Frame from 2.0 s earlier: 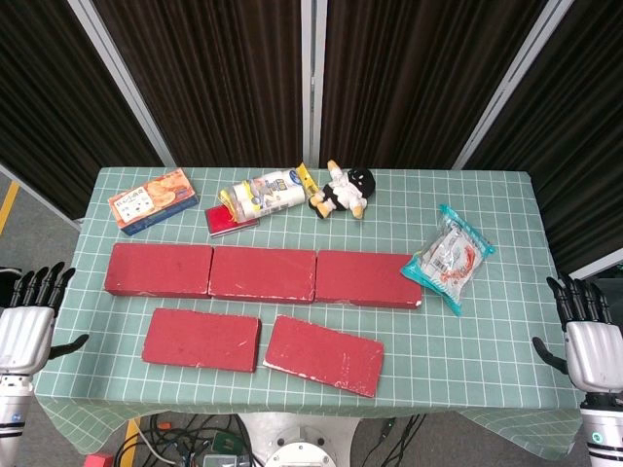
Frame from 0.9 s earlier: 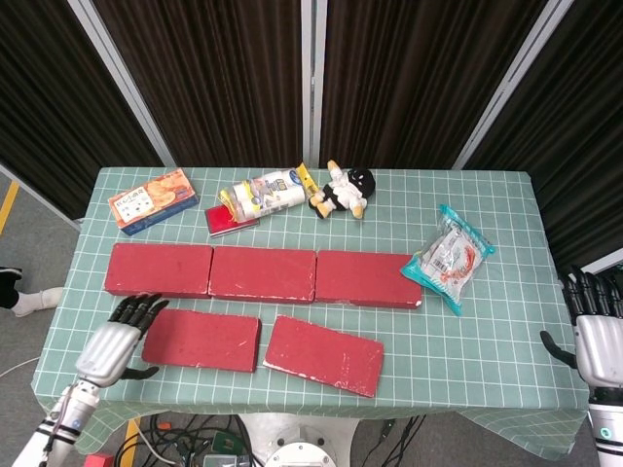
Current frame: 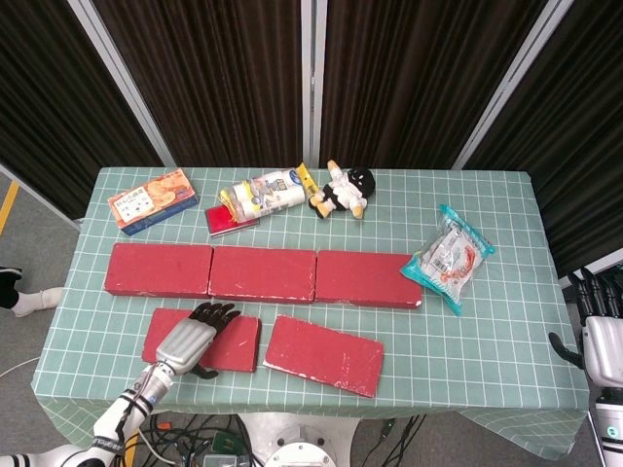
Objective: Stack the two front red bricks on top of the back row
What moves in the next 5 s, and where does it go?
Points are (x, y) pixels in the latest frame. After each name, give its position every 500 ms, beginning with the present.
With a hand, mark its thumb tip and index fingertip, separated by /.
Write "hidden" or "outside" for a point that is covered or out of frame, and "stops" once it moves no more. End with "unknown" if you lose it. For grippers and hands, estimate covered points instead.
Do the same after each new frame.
red brick: (201, 340) (201, 340) (201, 341) (200, 324) (199, 292) (209, 271) (215, 268) stops
left robot hand: (217, 374)/(239, 312) (215, 373)/(236, 312) (214, 372)/(236, 311) (215, 356)/(235, 296) (215, 323)/(234, 262) (226, 299)/(241, 240) (231, 294)/(247, 237) stops
right robot hand: (551, 334)/(569, 273) (551, 333)/(571, 273) (551, 333)/(571, 274) (552, 331)/(574, 272) (556, 327)/(580, 268) stops

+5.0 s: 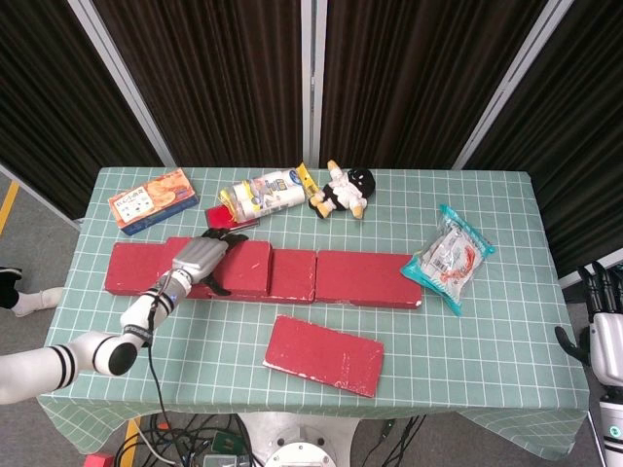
left robot hand: (230, 293)/(247, 237) (228, 294)/(246, 239) (229, 294)/(247, 236) (227, 295)/(246, 235) (164, 302)/(171, 235) (104, 350)/(101, 281) (94, 355)/(89, 286) (92, 358)/(86, 290) stops
right robot hand: (557, 328)/(580, 269) (557, 328)/(579, 269) (557, 327)/(580, 268) (557, 328)/(580, 269) (520, 355)/(532, 286) (421, 381)/(411, 310) (369, 390)/(354, 324) (357, 388)/(342, 325) (355, 386)/(338, 323) (344, 384)/(325, 321) (340, 381)/(324, 316)

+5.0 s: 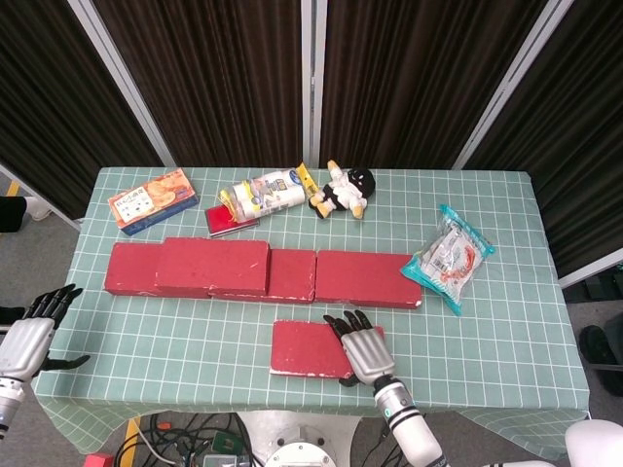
chipped red brick: (327, 350) (339, 322) (355, 271) (345, 263) (327, 270) (325, 269) (324, 269) (321, 269) (319, 270) stops
right robot hand: (340, 380)/(324, 316) (356, 356)/(342, 292) (375, 303)/(360, 241) (364, 291)/(346, 234) (347, 296)/(328, 241) (344, 295)/(326, 240) (342, 294)/(325, 239) (339, 294)/(322, 240) (337, 296)/(319, 240) stops

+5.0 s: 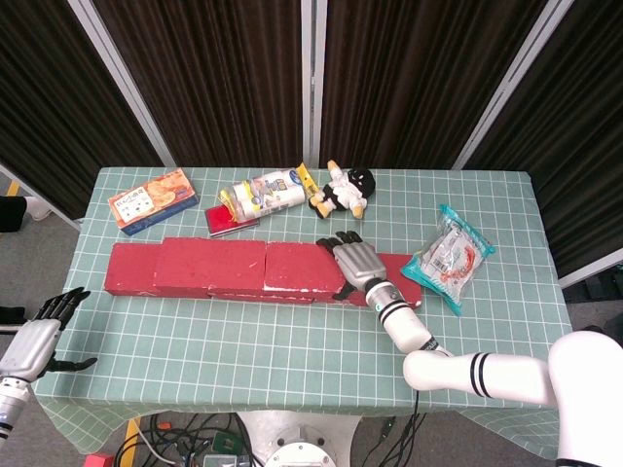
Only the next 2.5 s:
right robot hand: (333, 297)/(316, 242) (332, 296)/(316, 241) (331, 297)/(315, 241) (330, 297)/(314, 236) (340, 293)/(324, 230) (355, 288)/(339, 221)

